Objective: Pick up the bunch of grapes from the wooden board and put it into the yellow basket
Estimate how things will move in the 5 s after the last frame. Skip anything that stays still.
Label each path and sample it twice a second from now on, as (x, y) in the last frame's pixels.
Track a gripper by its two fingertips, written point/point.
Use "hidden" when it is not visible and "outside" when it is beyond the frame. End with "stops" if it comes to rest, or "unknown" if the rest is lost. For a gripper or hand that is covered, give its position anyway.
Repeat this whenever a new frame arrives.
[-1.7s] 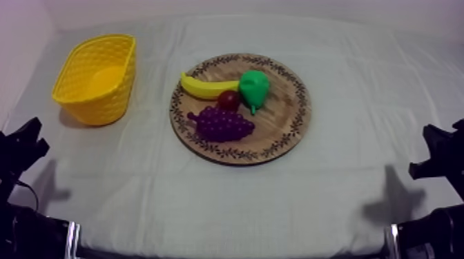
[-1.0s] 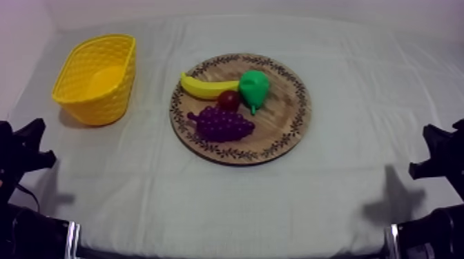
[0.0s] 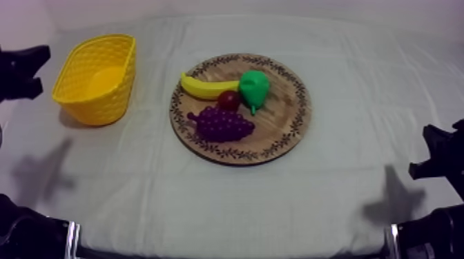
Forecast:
robot's left gripper: (48, 62)/(48, 62) (87, 20)/(87, 20) (122, 13)/(122, 13) (171, 21)/(171, 21) (198, 45)/(198, 45) (183, 75)/(183, 75) (181, 75)/(180, 96) (173, 72)/(173, 125) (184, 86)/(184, 137) (206, 105)/(206, 154) (216, 109)/(218, 154)

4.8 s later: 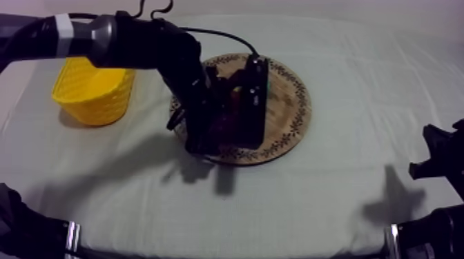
purple grape bunch: (222, 124) (222, 124) (222, 123) (222, 123) (220, 120) (218, 119) (216, 121) (191, 71) (133, 37) (87, 41) (78, 55)
robot's left gripper: (212, 108)/(213, 154) (220, 106)/(224, 149) (214, 105)/(219, 141) (215, 108)/(219, 138) (215, 110)/(218, 136) (212, 105)/(216, 134) (208, 113)/(210, 149) (178, 63)/(188, 98) (116, 38)/(133, 57) (73, 36)/(93, 43) (70, 56)/(91, 60)

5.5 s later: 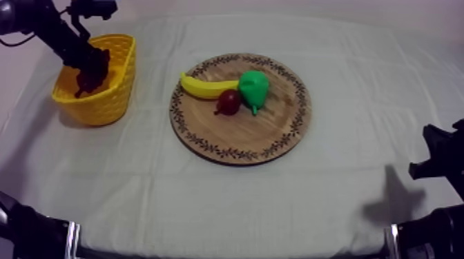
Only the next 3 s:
purple grape bunch: (93, 73) (102, 85) (106, 85) (105, 94) (95, 120) (86, 136) (86, 139)
yellow woven basket: (96, 80) (96, 80) (96, 80) (94, 90) (83, 112) (73, 122) (73, 124)
robot's left gripper: (86, 74)/(106, 77) (82, 69)/(109, 75) (77, 70)/(99, 75) (77, 102)/(78, 103) (68, 142)/(68, 142) (58, 143)/(58, 143) (46, 127)/(46, 127)

